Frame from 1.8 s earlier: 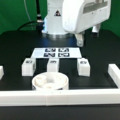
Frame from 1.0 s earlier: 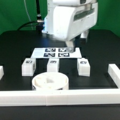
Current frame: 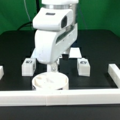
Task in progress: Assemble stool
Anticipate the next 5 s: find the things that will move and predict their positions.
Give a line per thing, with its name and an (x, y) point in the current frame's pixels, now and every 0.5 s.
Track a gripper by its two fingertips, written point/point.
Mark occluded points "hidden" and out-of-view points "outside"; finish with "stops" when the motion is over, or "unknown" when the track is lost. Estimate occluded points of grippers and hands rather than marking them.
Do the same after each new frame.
round white stool seat: (50, 84) (50, 84) (50, 84) (49, 84) (48, 84) (56, 84) (80, 84) (95, 84) (99, 84) (100, 84) (100, 83)
gripper: (55, 71)/(63, 61) (51, 77)/(60, 67) (50, 81)/(59, 71) (52, 79)/(57, 73) (55, 76)/(55, 76) (58, 76)/(59, 76) (84, 76)/(84, 76) (97, 76)/(97, 76) (102, 76)/(102, 76) (101, 78)/(104, 73) (97, 71)/(101, 61)

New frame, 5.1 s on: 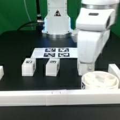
gripper: (92, 69)/(97, 59) (71, 66)/(78, 57) (68, 66)/(81, 59) (68, 66)/(87, 61) (70, 64)/(91, 62) (75, 63)/(96, 62) (74, 63)/(95, 62) (75, 65)/(95, 64) (74, 64)/(93, 63) (81, 65)/(90, 64) (86, 57)/(96, 56)

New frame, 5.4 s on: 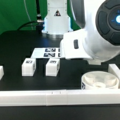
white stool leg with tags: (93, 57) (100, 57) (107, 53) (110, 54) (112, 56) (115, 57) (117, 58) (115, 59) (113, 60) (112, 62) (111, 64)
gripper: (88, 55)/(99, 54) (94, 55)/(105, 53) (99, 51)/(111, 50) (104, 52)/(116, 50) (106, 56)/(117, 54) (107, 57)/(117, 55) (113, 55)/outside (111, 57)/(119, 55) (109, 58)/(117, 56) (107, 60)/(115, 58) (107, 63)/(115, 61)

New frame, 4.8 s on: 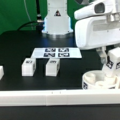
round white stool seat: (101, 82) (95, 83) (96, 83) stops
white stool leg with tags: (112, 64) (109, 65) (110, 66) stops
gripper: (108, 62)/(116, 60) (103, 64)/(111, 62) (102, 63)/(116, 60) (101, 55)/(117, 51) (101, 57)/(116, 52) (107, 55)/outside (111, 59)/(117, 50) (115, 60)/(112, 51) (119, 62)/(106, 53) (118, 63)/(100, 55) (113, 61)/(104, 57)

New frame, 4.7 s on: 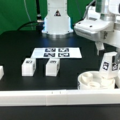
round white stool seat: (96, 83) (96, 83) (94, 80) (94, 81) (98, 81) (101, 82) (101, 82) (100, 81) (100, 80) (100, 80) (99, 80)
white stool leg with tags: (110, 66) (110, 67) (110, 67) (111, 67) (112, 68) (114, 69) (113, 69) (112, 68) (111, 68) (111, 67) (109, 67)
gripper: (114, 62)/(103, 57) (112, 62)/(104, 57) (108, 62)/(108, 56) (106, 62)/(110, 57) (106, 62)/(117, 59) (108, 60)/outside (108, 59)/outside (111, 58)/outside (114, 57)/outside (117, 58)/(118, 63) (117, 53)/(119, 60)

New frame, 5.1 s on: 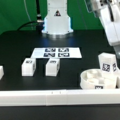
white stool leg with tags: (108, 67) (108, 67) (108, 67) (108, 67) (108, 67) (108, 67) (108, 67) (107, 67) (110, 67) (112, 67) (113, 67)
gripper: (117, 51)/outside (113, 51)/outside (113, 49)/outside (111, 52)/outside (112, 53)/outside (109, 60)/outside (103, 65)/(118, 56) (106, 63)/(114, 59) (106, 63)/(117, 60) (105, 61)/(119, 61) (106, 61)/(119, 61)

